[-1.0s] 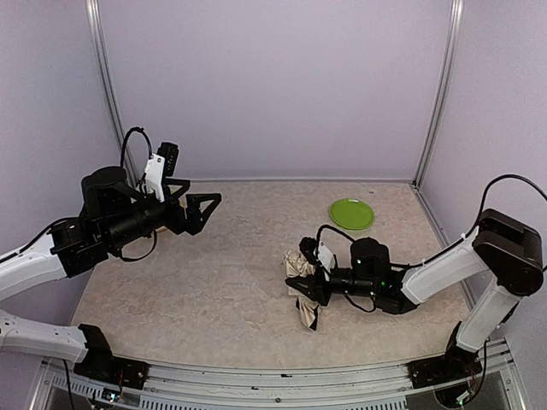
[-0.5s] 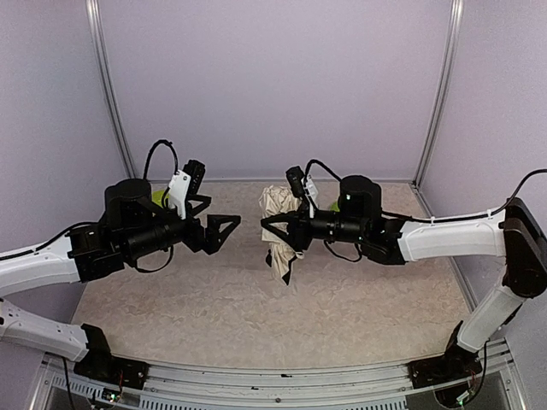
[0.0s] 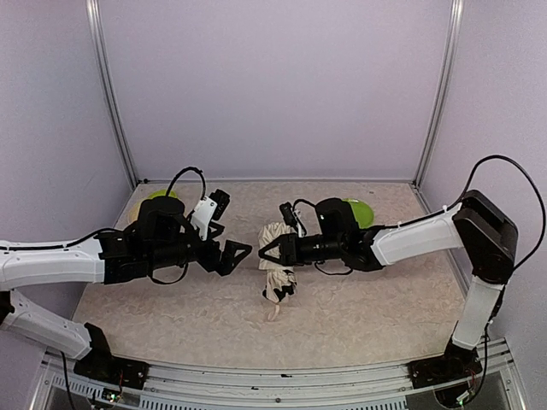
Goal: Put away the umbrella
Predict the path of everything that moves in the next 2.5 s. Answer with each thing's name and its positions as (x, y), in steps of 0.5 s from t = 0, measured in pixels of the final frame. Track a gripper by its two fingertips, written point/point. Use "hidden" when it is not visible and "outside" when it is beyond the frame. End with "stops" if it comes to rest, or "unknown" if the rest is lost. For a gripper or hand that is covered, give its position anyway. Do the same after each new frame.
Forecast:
robot's left gripper: (223, 229)/(250, 248) (225, 235)/(252, 252) (217, 234)/(245, 248) (139, 193)/(169, 190) (119, 207)/(148, 204) (123, 220)/(152, 219)
robot's right gripper: (261, 252)/(268, 254) (271, 256)/(287, 260) (285, 212)/(308, 210) (403, 215)/(429, 213) (402, 233)/(430, 227) (399, 227)/(425, 218)

